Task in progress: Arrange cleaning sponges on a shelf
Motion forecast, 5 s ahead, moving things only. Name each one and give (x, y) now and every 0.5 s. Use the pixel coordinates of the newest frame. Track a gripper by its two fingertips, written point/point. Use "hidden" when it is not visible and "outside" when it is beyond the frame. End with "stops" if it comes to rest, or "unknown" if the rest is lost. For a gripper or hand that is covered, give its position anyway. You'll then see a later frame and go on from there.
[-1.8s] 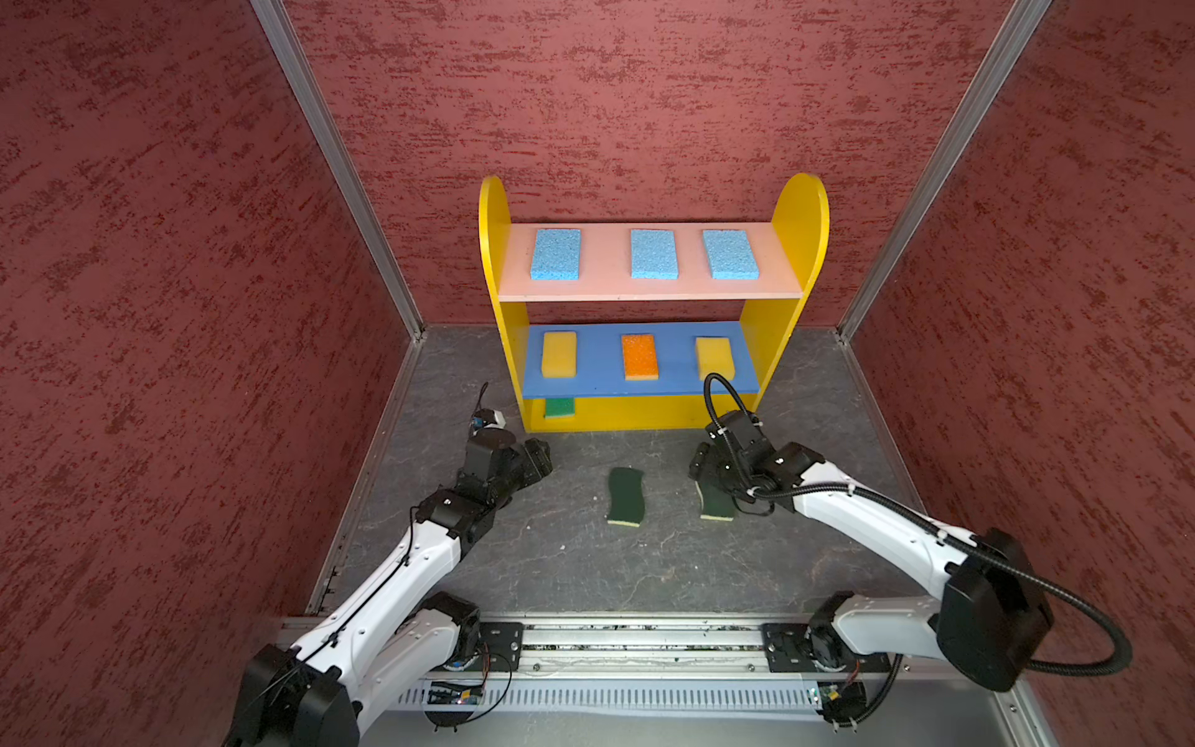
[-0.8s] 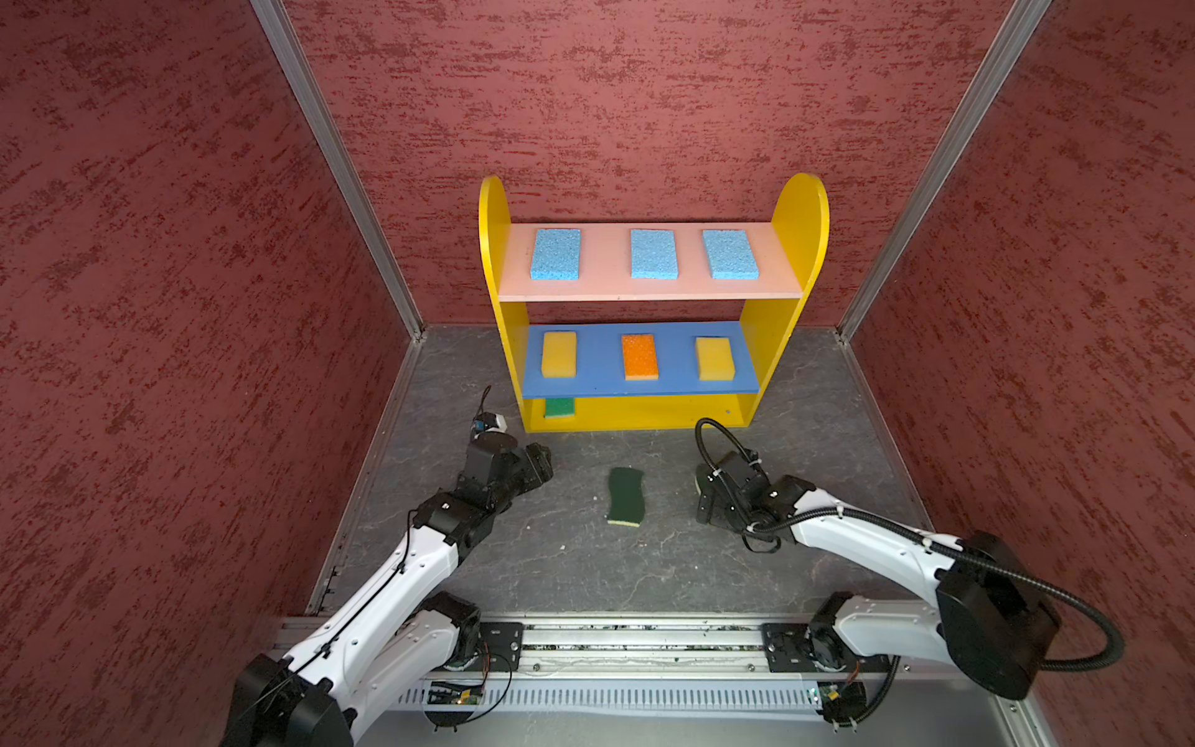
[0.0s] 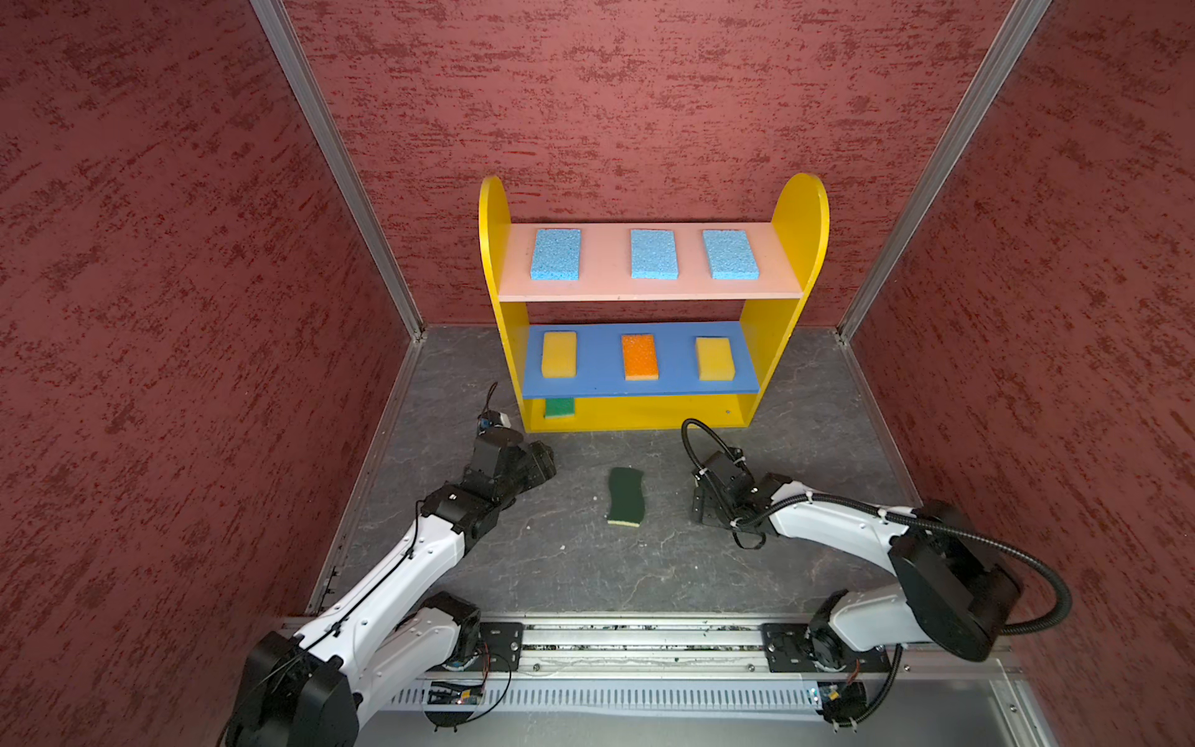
dark green scouring sponge: (715, 493) (711, 486) (700, 471) (668, 441) (660, 431) (651, 422) (646, 416) (642, 413) (638, 410) stops
robot's left gripper: (520, 465)/(551, 451) (522, 466)/(553, 452) (522, 470)/(552, 456) (518, 470)/(548, 457) (515, 474)/(546, 461) (512, 484)/(543, 471) (514, 487)/(544, 474) stops
robot's right gripper: (698, 509)/(738, 515) (702, 504)/(727, 508) (695, 492)/(718, 494) (665, 462)/(687, 463) (651, 450)/(673, 451) (641, 445)/(660, 446) (639, 436)/(660, 438) (634, 426)/(655, 428) (632, 422)/(654, 425) (629, 418)/(651, 421) (626, 408)/(650, 412)

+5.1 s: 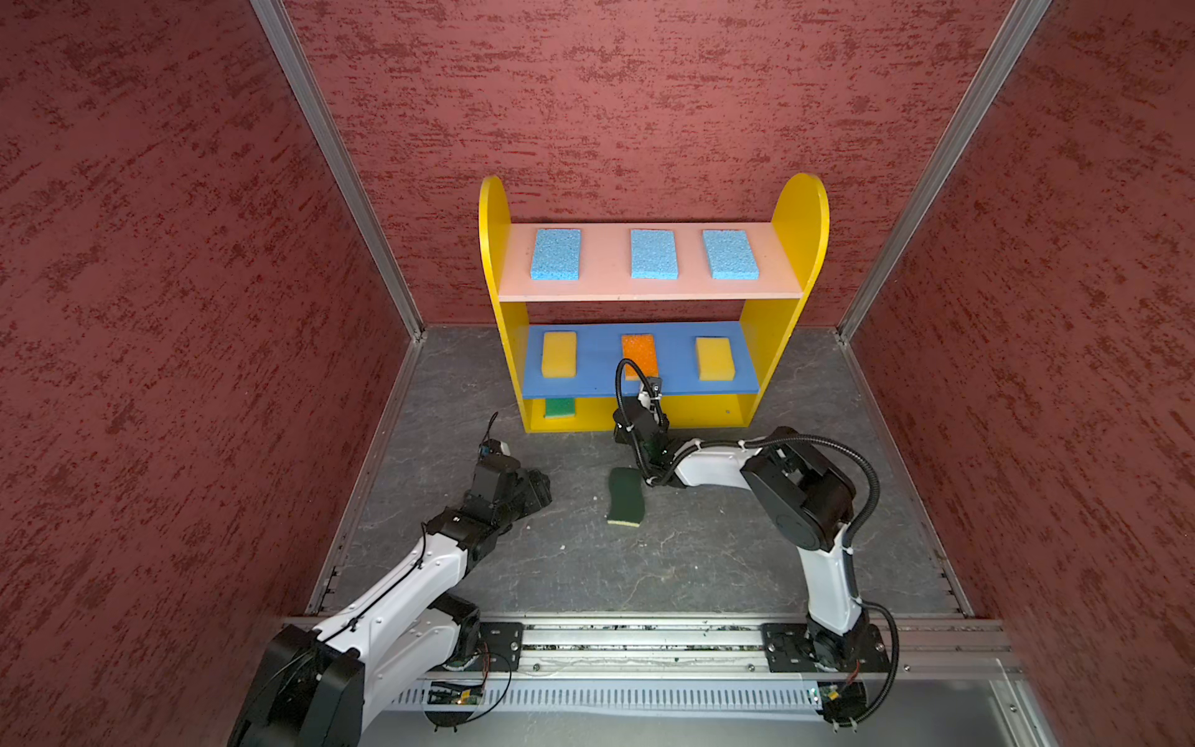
robot's right gripper: (627, 408)/(650, 412) (627, 407)/(652, 412) (628, 403)/(656, 409) (633, 412)/(663, 416) (637, 424)/(670, 427) (662, 453)/(690, 457) (666, 466)/(676, 469) (658, 460)/(659, 460) (649, 453)/(649, 453) (640, 446)/(641, 447) (631, 436)/(632, 436)

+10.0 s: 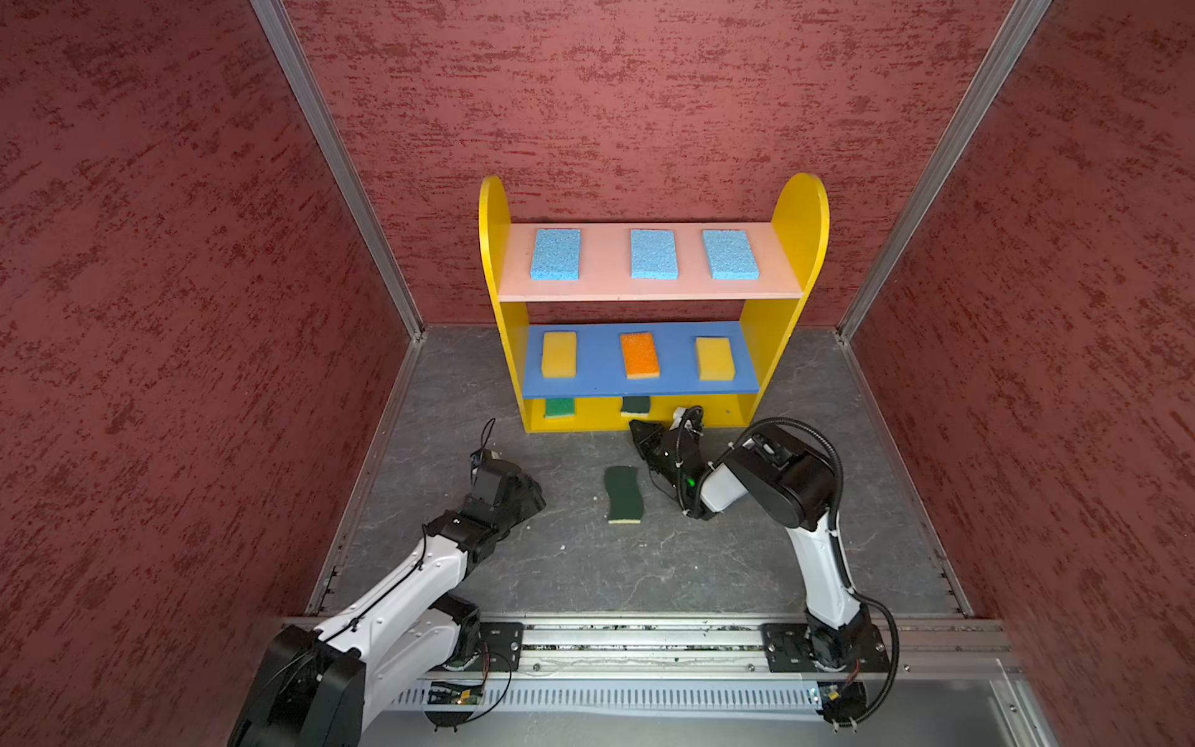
robot's left gripper: (511, 503)/(539, 488) (516, 505)/(548, 491) (527, 504)/(562, 495) (567, 504)/(609, 503) (598, 501)/(645, 507) (600, 501)/(648, 511) (598, 508)/(647, 514) (592, 507)/(639, 505) (609, 511)/(655, 510) (609, 515)/(653, 514) (614, 515)/(639, 514)
robot's right gripper: (634, 420)/(635, 424) (634, 417)/(641, 424) (664, 442)/(678, 450) (711, 445)/(732, 455) (725, 461)/(750, 470) (729, 461)/(757, 470) (733, 459)/(761, 467) (735, 459)/(767, 468) (738, 453)/(782, 467) (746, 449)/(793, 465) (754, 450)/(800, 466)

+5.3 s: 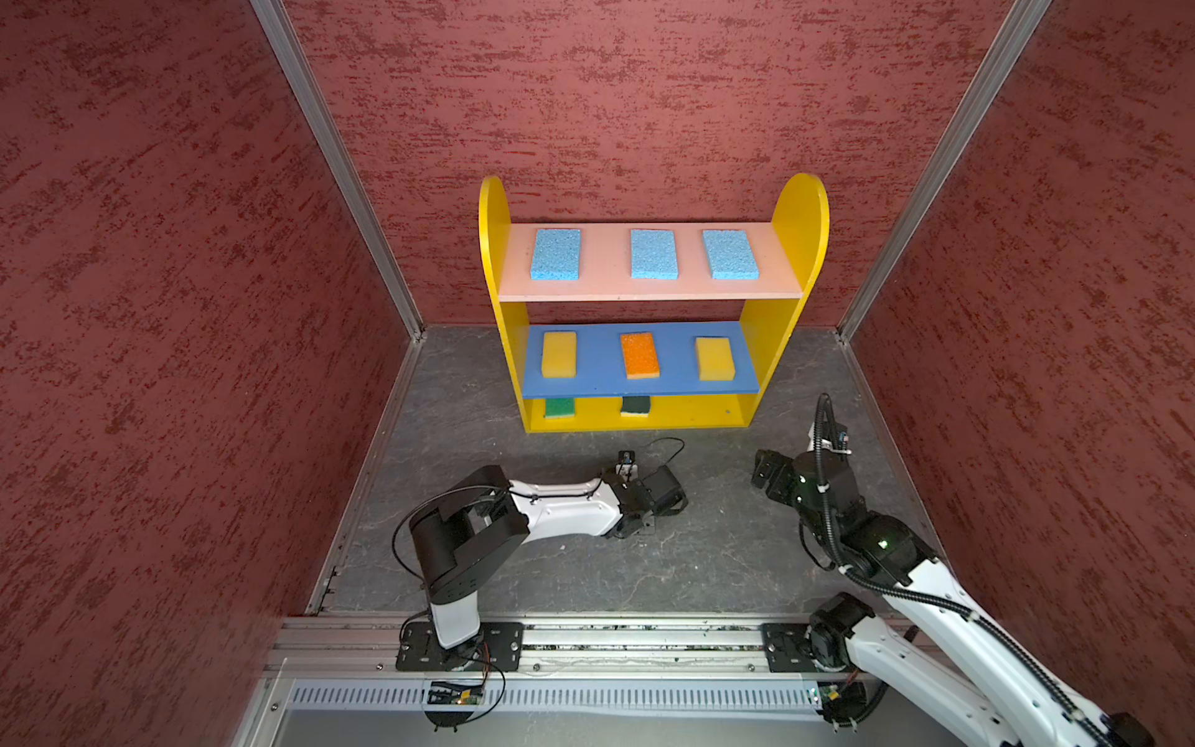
dark green scouring sponge: (624, 493) (627, 491) (631, 489) (632, 488) (645, 475) (683, 438) (697, 420) (700, 417) (702, 415) (707, 408) (708, 406)
robot's left gripper: (615, 515)/(641, 516) (621, 517)/(648, 522) (621, 517)/(653, 524) (621, 517)/(652, 523) (637, 498)/(666, 506) (674, 458)/(703, 465) (685, 438)/(713, 445) (691, 428)/(720, 433) (693, 424)/(721, 428) (701, 413)/(730, 415) (701, 406)/(732, 407)
robot's right gripper: (759, 453)/(806, 470) (765, 455)/(811, 473) (766, 455)/(811, 474) (769, 458)/(812, 476) (776, 458)/(820, 478) (790, 445)/(831, 469) (783, 439)/(823, 461) (776, 437)/(813, 457) (774, 440)/(809, 459) stops

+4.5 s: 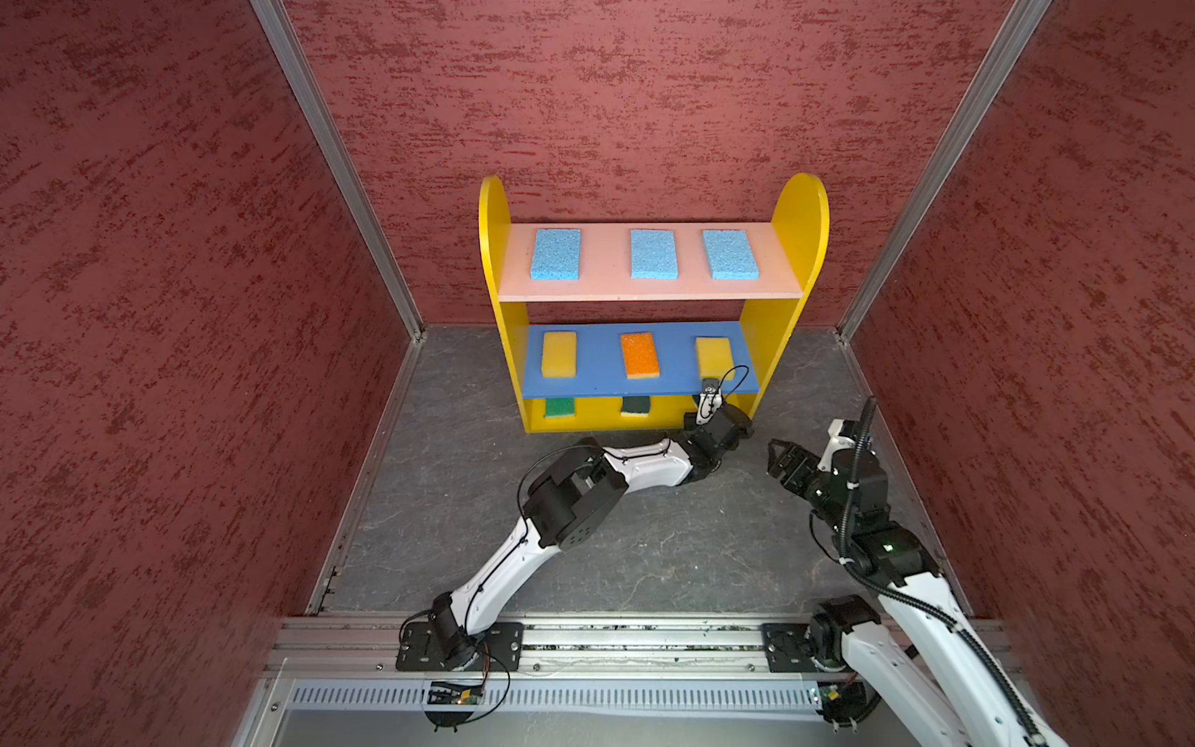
robot's left gripper: (700, 413)/(729, 414) (701, 406)/(733, 407) (696, 422)/(728, 426) (669, 429)/(703, 434) (632, 440)/(667, 445) (597, 444)/(633, 446) (591, 446)/(626, 447) (582, 446)/(616, 446) stops
robot's right gripper: (770, 443)/(805, 461) (769, 443)/(803, 461) (768, 444)/(801, 461) (762, 448)/(785, 461) (751, 456)/(760, 470) (732, 461)/(732, 463) (726, 452)/(726, 452) (717, 452)/(717, 452) (714, 461)/(714, 461) (716, 453)/(716, 454) (711, 438)/(711, 439)

